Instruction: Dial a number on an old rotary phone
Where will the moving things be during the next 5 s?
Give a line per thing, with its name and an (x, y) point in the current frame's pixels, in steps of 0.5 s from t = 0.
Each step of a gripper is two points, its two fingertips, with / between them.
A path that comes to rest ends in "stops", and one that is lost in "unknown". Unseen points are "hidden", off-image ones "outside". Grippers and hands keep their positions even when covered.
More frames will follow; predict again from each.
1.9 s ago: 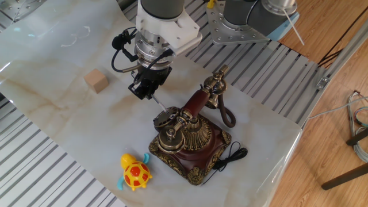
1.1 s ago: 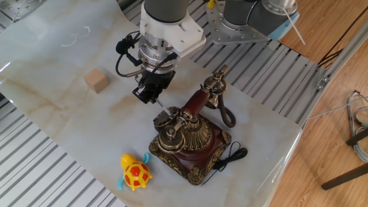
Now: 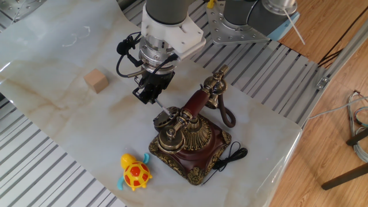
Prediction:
black and silver pen: (155, 99) (154, 101) (150, 106) (145, 110) (139, 114) (138, 109) (138, 103) (137, 97) (137, 92) stops
gripper: (152, 101)/(151, 101) (151, 102)/(151, 102) (149, 105)/(148, 106) (142, 114)/(142, 114) (137, 118)/(136, 119) (134, 117)/(134, 117) (136, 102)/(136, 102) (136, 96)/(135, 96) stops

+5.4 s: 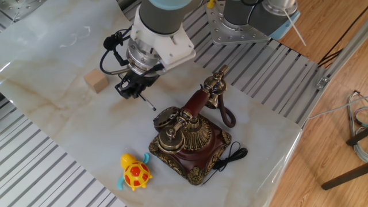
black and silver pen: (138, 93) (140, 94) (142, 94) (144, 94) (135, 95) (118, 93) (108, 92) (102, 91) (97, 87) stops
gripper: (135, 95)/(134, 95) (138, 95)/(137, 95) (139, 96)/(139, 96) (143, 97)/(142, 97) (129, 99)/(129, 100) (115, 96)/(115, 96) (104, 97)/(103, 97) (101, 96)/(101, 97) (96, 91)/(96, 91) (95, 91)/(94, 91) (98, 94)/(97, 94)

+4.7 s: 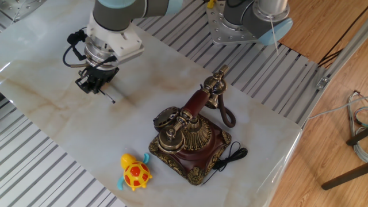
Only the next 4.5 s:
black and silver pen: (97, 87) (99, 87) (101, 87) (102, 87) (105, 90) stops
gripper: (95, 92)/(95, 92) (98, 94)/(98, 94) (101, 93)/(100, 93) (102, 93)/(102, 93) (107, 91)/(97, 95) (107, 88)/(96, 93) (109, 83)/(99, 87) (106, 84)/(106, 84) (106, 84)/(106, 84) (121, 91)/(121, 91)

